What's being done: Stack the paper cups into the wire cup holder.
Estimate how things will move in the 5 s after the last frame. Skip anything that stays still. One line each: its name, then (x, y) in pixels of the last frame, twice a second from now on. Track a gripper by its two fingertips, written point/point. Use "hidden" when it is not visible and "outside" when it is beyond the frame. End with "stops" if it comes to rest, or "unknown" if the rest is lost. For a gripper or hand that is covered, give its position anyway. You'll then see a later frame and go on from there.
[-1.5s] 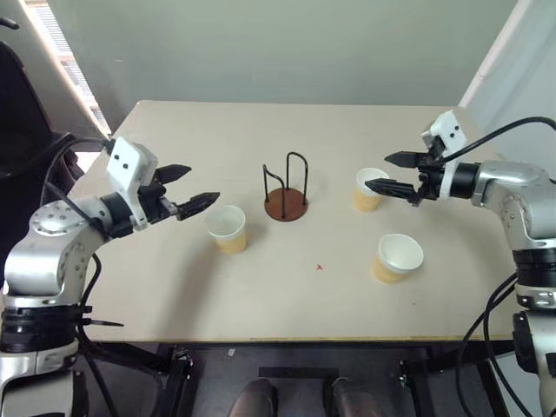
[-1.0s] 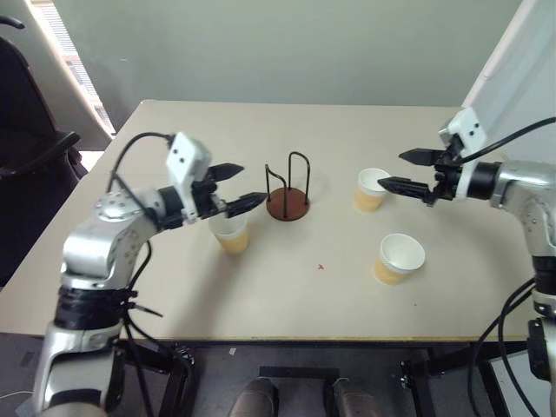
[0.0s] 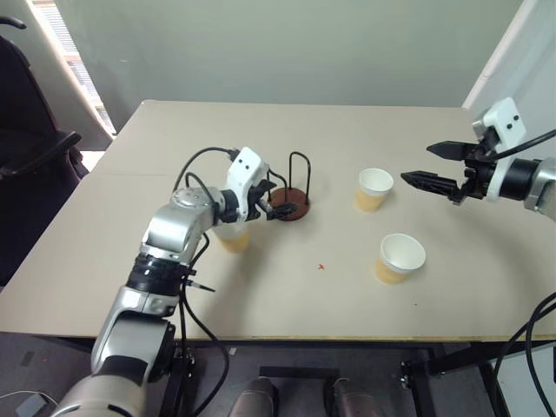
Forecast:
wire cup holder with wooden base: (287, 191) (294, 199) (300, 207) (313, 228) (318, 238) (323, 249) (325, 254) stops
yellow and white paper cup: (371, 189) (371, 189) (371, 189) (371, 189) (371, 189) (371, 189) (371, 189) (371, 189) (367, 185) (356, 175) (336, 201)
left gripper: (277, 184)/(298, 207) (292, 193)/(307, 210) (308, 203)/(316, 212) (328, 226)/(332, 230) (324, 233)/(323, 251) (320, 240)/(314, 272) (298, 230)/(295, 267) (271, 203)/(276, 238) (260, 194)/(269, 229) (262, 197)/(269, 231) (267, 200)/(274, 233)
right gripper: (426, 149)/(400, 175) (426, 154)/(402, 182) (426, 158)/(403, 189) (430, 166)/(410, 200) (420, 161)/(401, 195) (410, 157)/(391, 190) (395, 156)/(378, 189) (380, 176)/(369, 204) (371, 184)/(363, 207) (363, 178)/(356, 194) (344, 194)/(342, 211)

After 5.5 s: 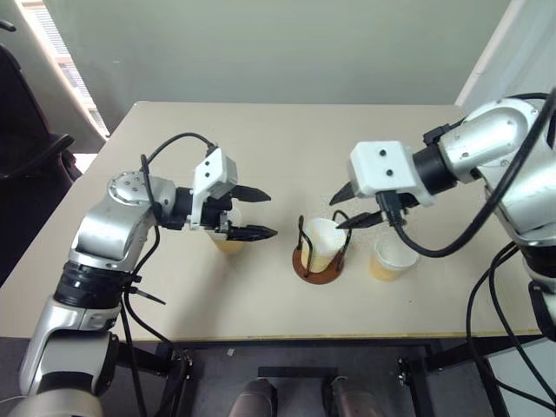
yellow and white paper cup: (228, 229) (228, 229) (228, 229) (228, 229) (268, 203) (311, 188) (323, 203) (331, 208) (332, 224) (332, 238) (332, 238)
left gripper: (271, 199)/(278, 233) (261, 207)/(267, 238) (249, 217)/(254, 244) (236, 228)/(241, 250) (269, 205)/(276, 223) (304, 191)/(313, 208) (315, 203)/(324, 222) (325, 210)/(332, 227) (336, 215)/(329, 242) (338, 208)/(316, 250) (309, 197)/(295, 240)
right gripper: (329, 204)/(335, 228) (328, 195)/(335, 230) (329, 188)/(335, 227) (330, 182)/(334, 224) (355, 177)/(353, 217) (378, 171)/(371, 208) (403, 165)/(391, 198) (405, 168)/(392, 201) (410, 176)/(397, 209) (412, 197)/(400, 228) (402, 233)/(395, 259)

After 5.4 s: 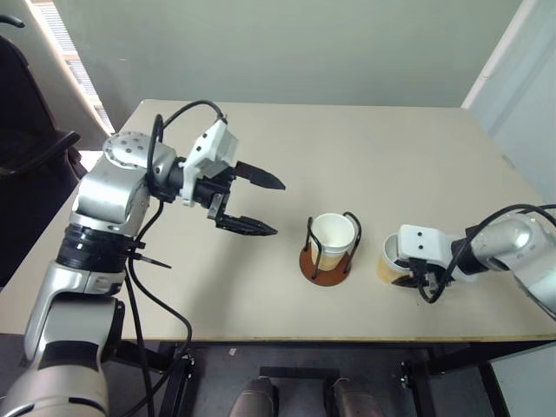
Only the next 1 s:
yellow and white paper cup: (399, 258) (409, 190) (356, 194)
left gripper: (286, 188)/(278, 232) (280, 192)/(272, 235) (277, 198)/(269, 240)
right gripper: (394, 262)/(391, 283) (411, 195)/(403, 207) (359, 202)/(355, 213)

